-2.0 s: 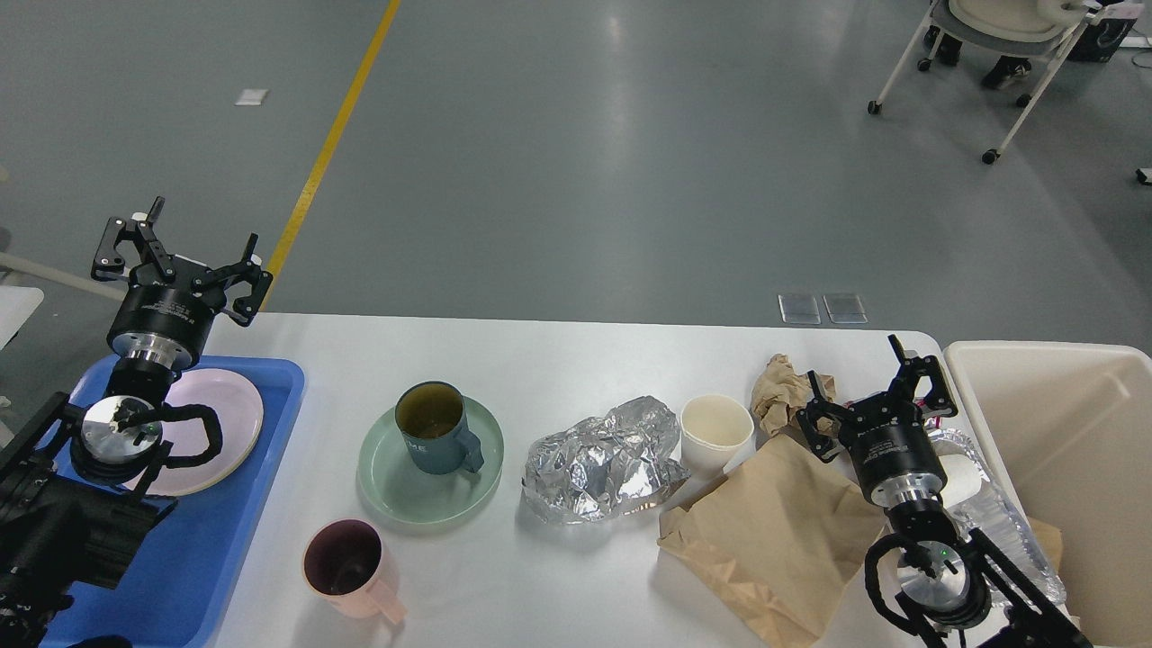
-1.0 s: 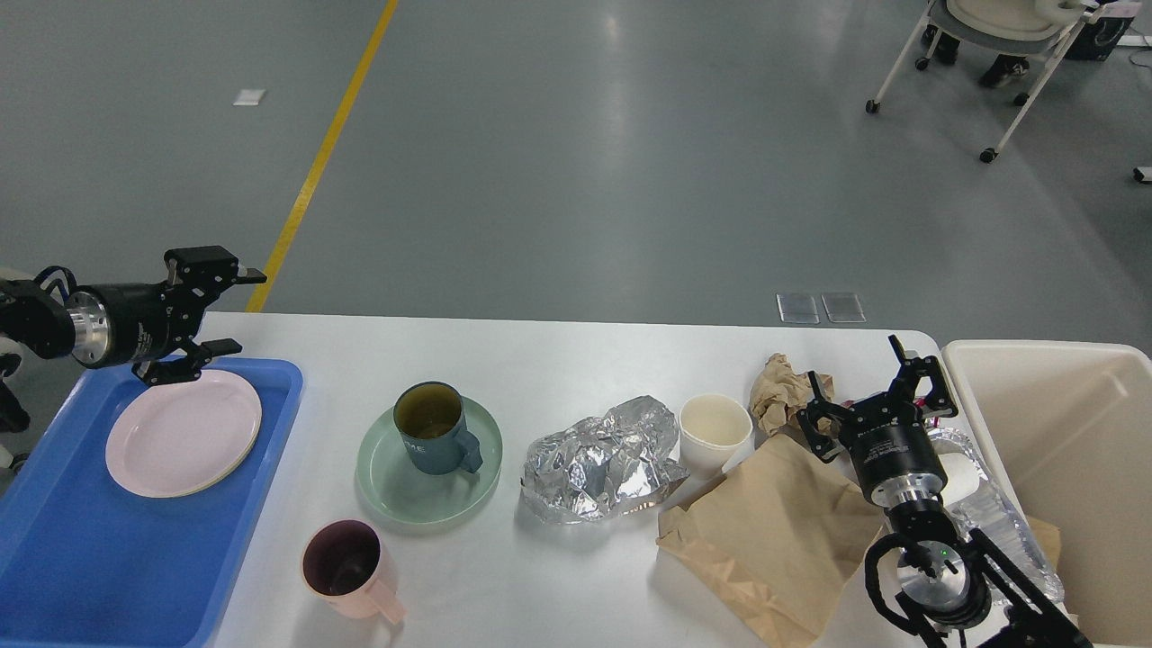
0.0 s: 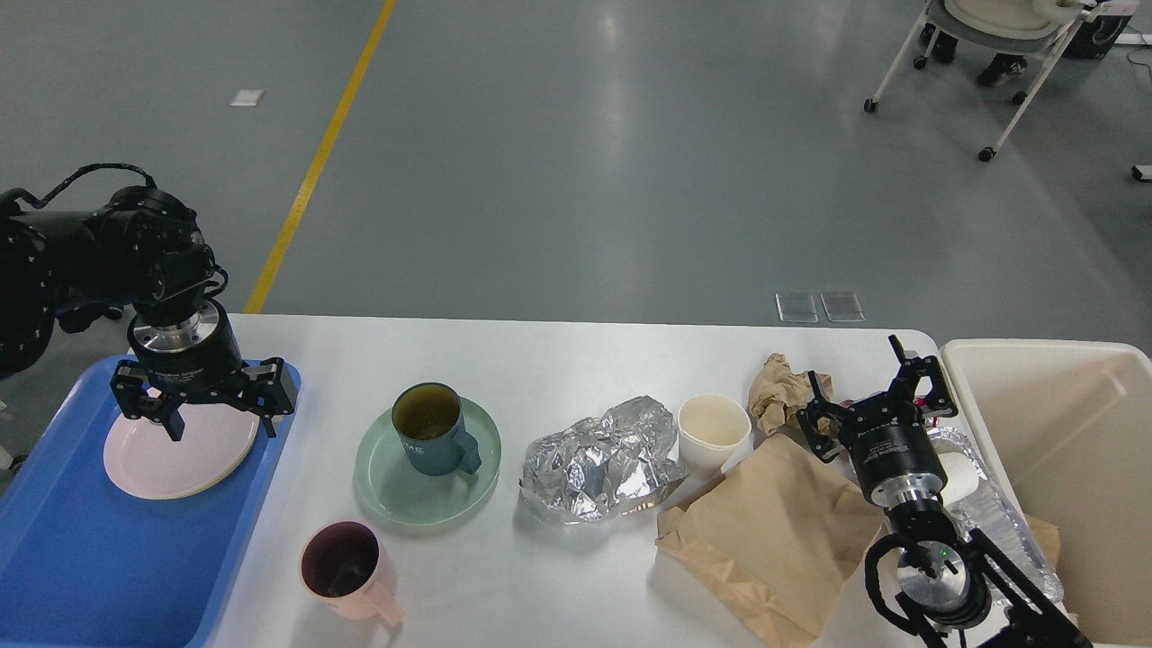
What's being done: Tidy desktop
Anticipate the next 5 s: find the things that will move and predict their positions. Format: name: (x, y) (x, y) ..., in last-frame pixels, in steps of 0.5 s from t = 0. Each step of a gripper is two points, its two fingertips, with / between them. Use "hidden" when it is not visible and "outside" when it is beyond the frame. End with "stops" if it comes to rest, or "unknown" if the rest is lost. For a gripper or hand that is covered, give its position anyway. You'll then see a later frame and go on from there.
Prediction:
pink mug: (353, 571) (353, 571) (353, 571) (353, 571) (353, 571) (357, 555) (363, 527) (243, 522) (100, 551) (20, 573) (29, 582)
robot's left gripper: (273, 434)/(185, 434) (281, 485)/(190, 482) (312, 527)/(224, 521) (332, 538)/(250, 529) (330, 560)/(303, 558) (325, 562)/(325, 562) (319, 518)/(319, 518) (122, 498)/(122, 498) outside outside outside

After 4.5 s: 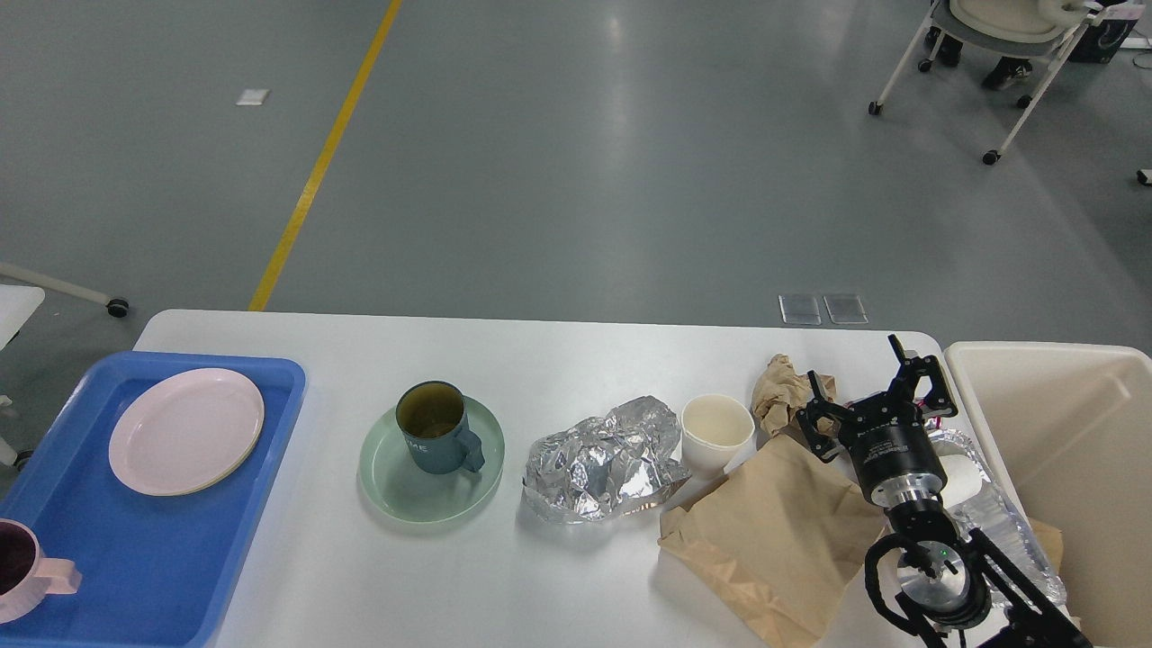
robot's left gripper: outside outside outside outside (244, 337)/(155, 329) (335, 338)/(252, 324) (386, 380)/(315, 373) (428, 395)/(361, 390) (428, 420)/(378, 416) (386, 428)/(386, 428) (378, 424)/(378, 424)

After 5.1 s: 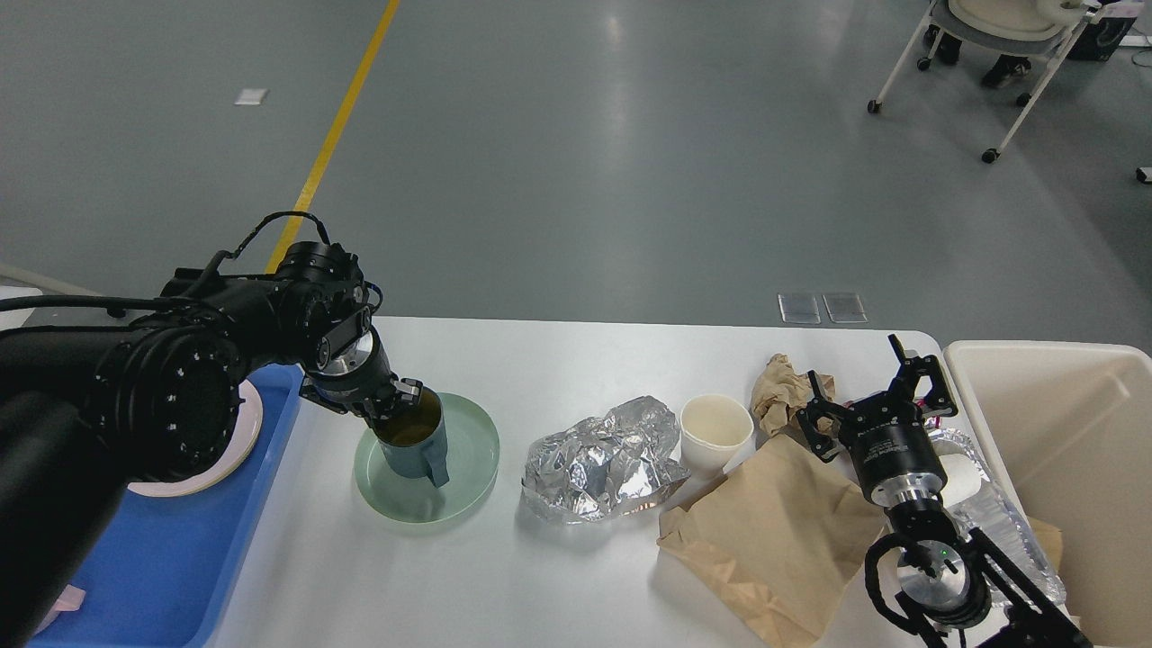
dark teal mug: (412, 436) (384, 372) (322, 347) (242, 351) (147, 496) (143, 531) (151, 553) stops
robot's left gripper: (379, 420)/(379, 420) (345, 349)/(345, 349) (299, 229)/(299, 229) (182, 356)/(182, 356) (90, 500)/(90, 500) (78, 531)/(78, 531) (143, 542)/(67, 564) (167, 501)/(71, 526) (269, 331)/(179, 330) (341, 340)/(270, 335) (387, 416)/(321, 421)

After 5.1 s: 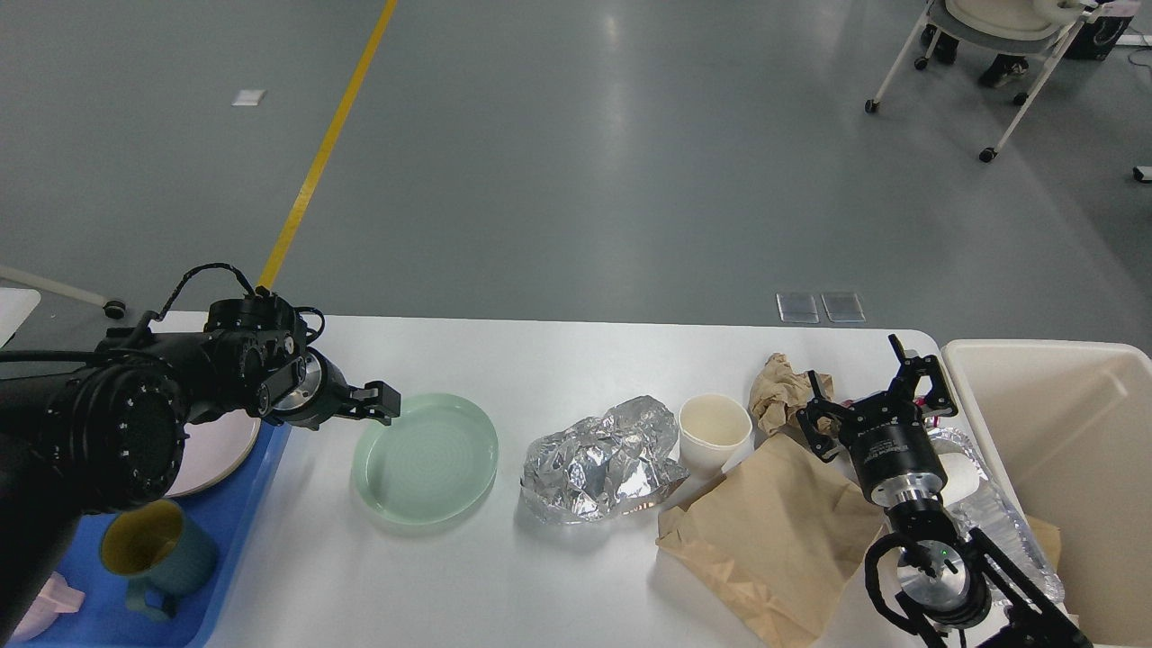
light green plate: (425, 461) (425, 461) (425, 461) (423, 464) (411, 474) (388, 418) (356, 311) (283, 272) (181, 351) (180, 402) (180, 419)
robot's left gripper: (392, 421)/(326, 426) (393, 481)/(325, 489) (372, 475)/(339, 479) (349, 483)/(346, 483) (344, 489)/(344, 489) (306, 424)/(306, 424) (266, 275)/(266, 275) (190, 294)/(190, 294) (93, 371)/(93, 371) (94, 423)/(94, 423) (99, 442)/(99, 442)

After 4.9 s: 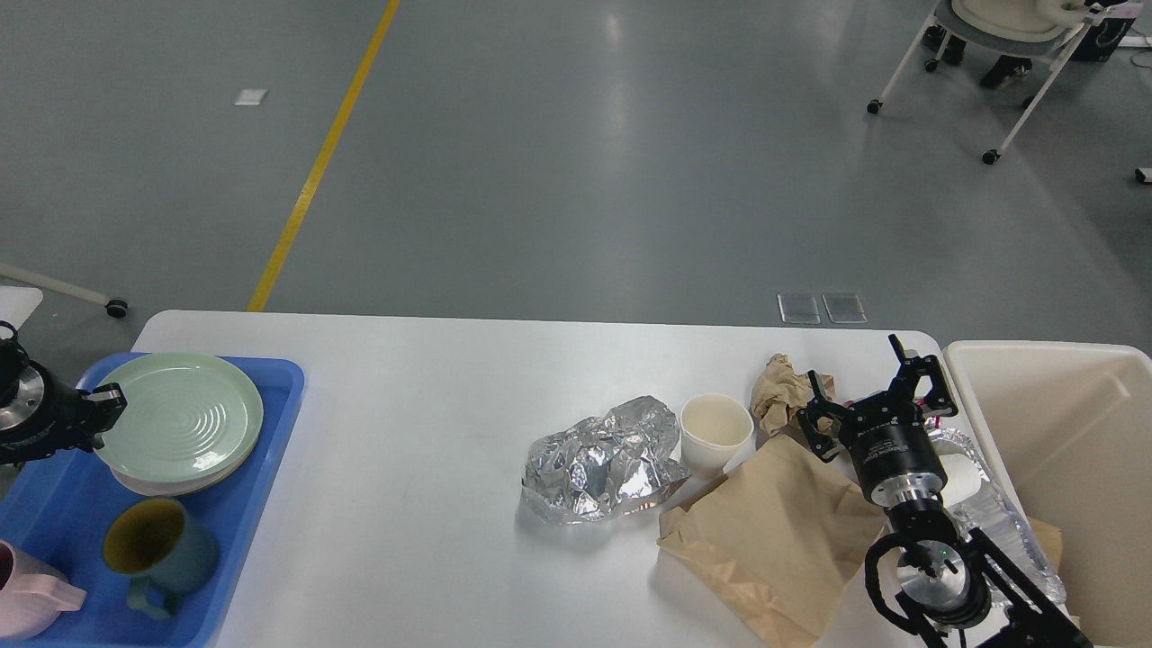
robot's left gripper: (92, 442)/(92, 442) (110, 436)/(91, 445) (126, 378)/(53, 413) (150, 286)/(89, 330) (148, 249)/(153, 316) (237, 248)/(281, 303) (245, 157)/(302, 210) (191, 125)/(262, 174) (269, 183)/(328, 232) (295, 199)/(359, 239) (285, 242)/(352, 276)

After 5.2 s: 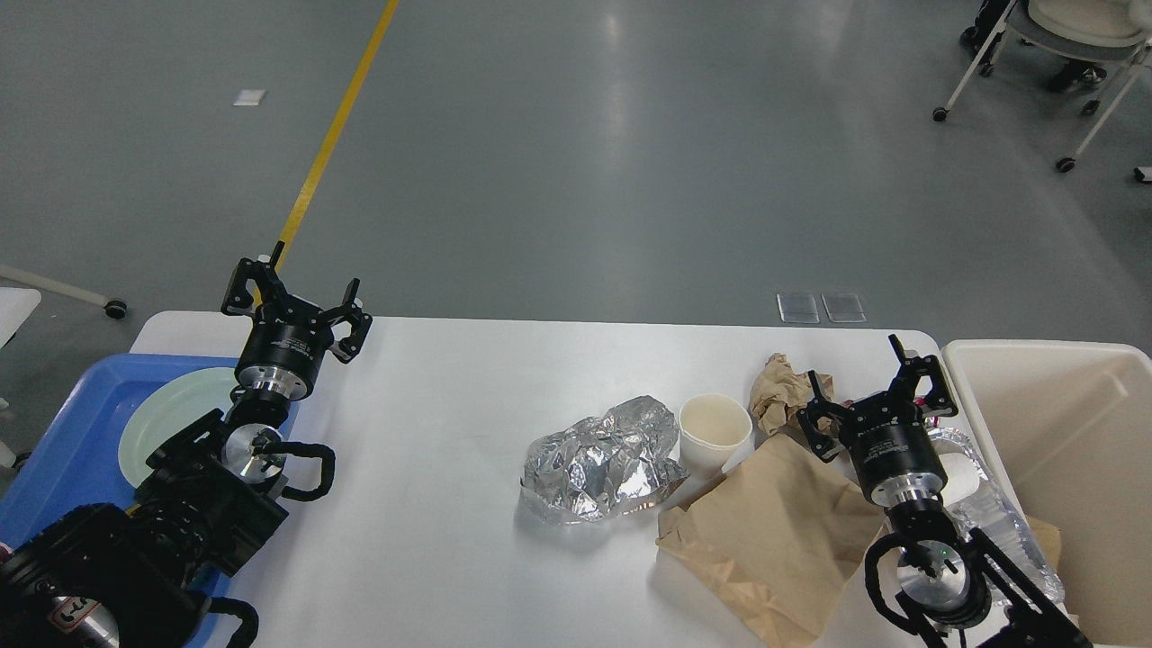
robot's right gripper: (888, 328)/(815, 361) (888, 328)/(814, 361) (888, 328)/(814, 361) (887, 328)/(814, 362) (1013, 317)/(929, 347) (1098, 313)/(1008, 340) (1134, 248)/(1038, 279) (1017, 205)/(975, 276) (880, 384)/(947, 417) (851, 373)/(926, 403) (785, 321)/(872, 344)

